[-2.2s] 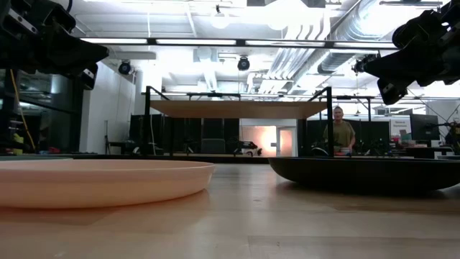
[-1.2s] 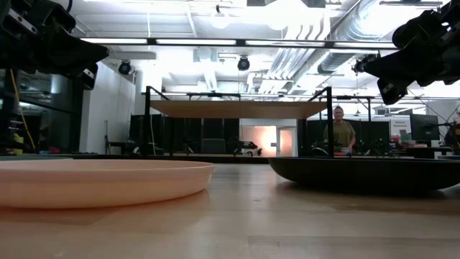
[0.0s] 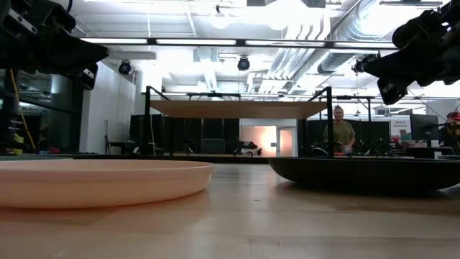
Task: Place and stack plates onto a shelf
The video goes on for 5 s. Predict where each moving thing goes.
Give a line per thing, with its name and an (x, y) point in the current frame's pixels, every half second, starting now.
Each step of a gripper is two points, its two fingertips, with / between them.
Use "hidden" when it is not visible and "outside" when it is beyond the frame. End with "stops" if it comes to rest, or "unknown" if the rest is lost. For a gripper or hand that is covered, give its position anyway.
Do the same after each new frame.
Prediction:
black plate: (372, 176) (372, 176) (372, 176) (372, 176) (372, 176) (372, 176) (372, 176) (369, 162) (357, 173) (322, 77) (276, 36)
robot's right gripper: (366, 69)/(366, 69) (366, 69)/(366, 69) (366, 68)/(366, 68) (367, 7)/(367, 7) (342, 36)/(342, 41) (370, 116)/(380, 127) (379, 162)/(394, 167) (386, 177)/(391, 178) (373, 161)/(373, 161) (345, 90)/(345, 90) (292, 38)/(292, 38)

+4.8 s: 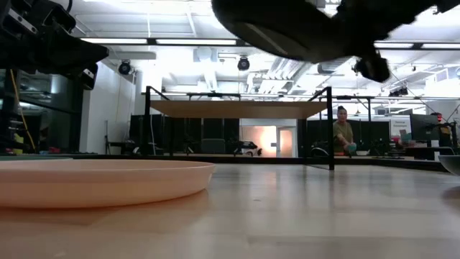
black plate: (285, 25) (263, 52) (268, 89) (275, 94) stops
robot's right gripper: (312, 59)/(312, 59) (299, 50)/(299, 50) (301, 89)/(301, 89) (307, 93)/(309, 93) (310, 68)/(321, 72) (330, 31)/(337, 43) (338, 36)/(341, 49) (322, 2)/(324, 19) (328, 0)/(329, 16) (342, 17)/(343, 32) (346, 34)/(349, 49)

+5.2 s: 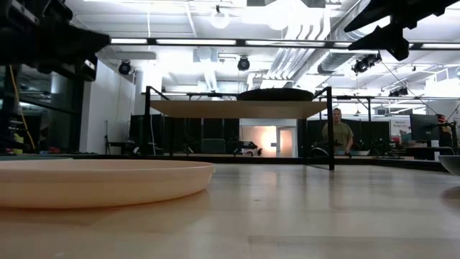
pink plate: (86, 183) (86, 183) (86, 183) (86, 183) (86, 183) (86, 183) (87, 183) (90, 183) (150, 186) (217, 187) (234, 188)
pale green plate: (7, 170) (7, 170) (7, 170) (7, 170) (7, 170) (7, 170) (7, 170) (8, 170) (27, 172) (78, 134) (138, 68)
robot's left gripper: (110, 40)/(110, 40) outside outside outside outside (92, 67)/(85, 47) (67, 141)/(49, 136) (68, 164)/(49, 167) (62, 174)/(55, 175) (87, 153)/(87, 153) (136, 75)/(136, 75)
robot's right gripper: (345, 33)/(348, 47) (341, 27)/(345, 43) (341, 26)/(344, 41) (339, 17)/(341, 34) outside/(338, 7) outside/(337, 7) outside/(334, 13) stops

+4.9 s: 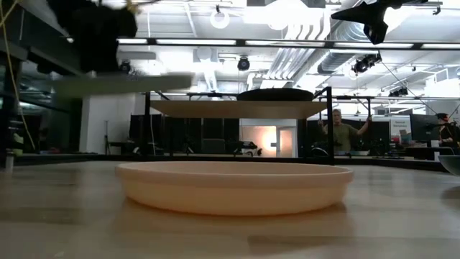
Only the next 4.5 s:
pale green plate: (121, 86) (176, 50) (199, 76) (203, 95) stops
robot's left gripper: (125, 90)/(125, 90) (158, 52)/(158, 52) (181, 79)/(181, 79) (180, 94)/(181, 94) (178, 94)/(181, 94) (189, 29)/(194, 20) outside outside outside outside
robot's right gripper: outside/(333, 15) outside/(332, 15) outside/(331, 17) outside/(331, 17) outside/(331, 17) outside outside outside outside/(320, 4) outside/(320, 4)

